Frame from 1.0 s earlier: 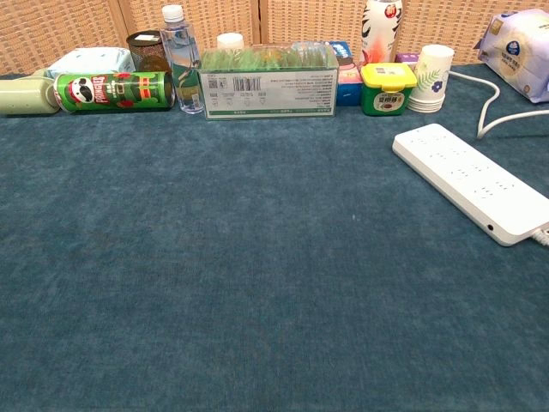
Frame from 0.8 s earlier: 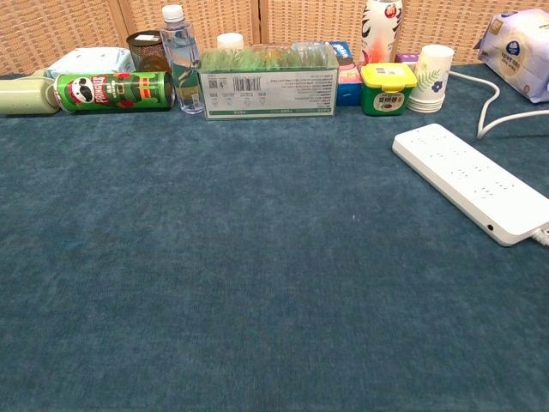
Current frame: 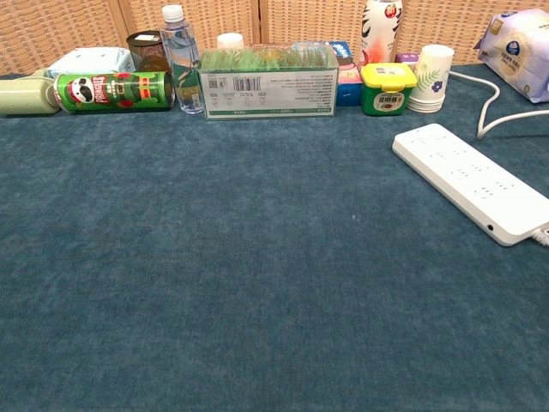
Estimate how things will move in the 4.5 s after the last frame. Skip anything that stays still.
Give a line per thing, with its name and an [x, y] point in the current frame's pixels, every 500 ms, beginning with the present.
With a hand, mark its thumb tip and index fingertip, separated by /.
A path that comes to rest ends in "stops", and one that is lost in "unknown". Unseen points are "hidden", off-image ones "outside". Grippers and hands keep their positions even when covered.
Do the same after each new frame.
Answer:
robot hand: outside outside [547, 167]/[528, 142] [547, 190]/[519, 174] [547, 205]/[517, 191] [547, 211]/[518, 199] [547, 215]/[518, 204] [547, 212]/[516, 201] [547, 188]/[518, 175] outside

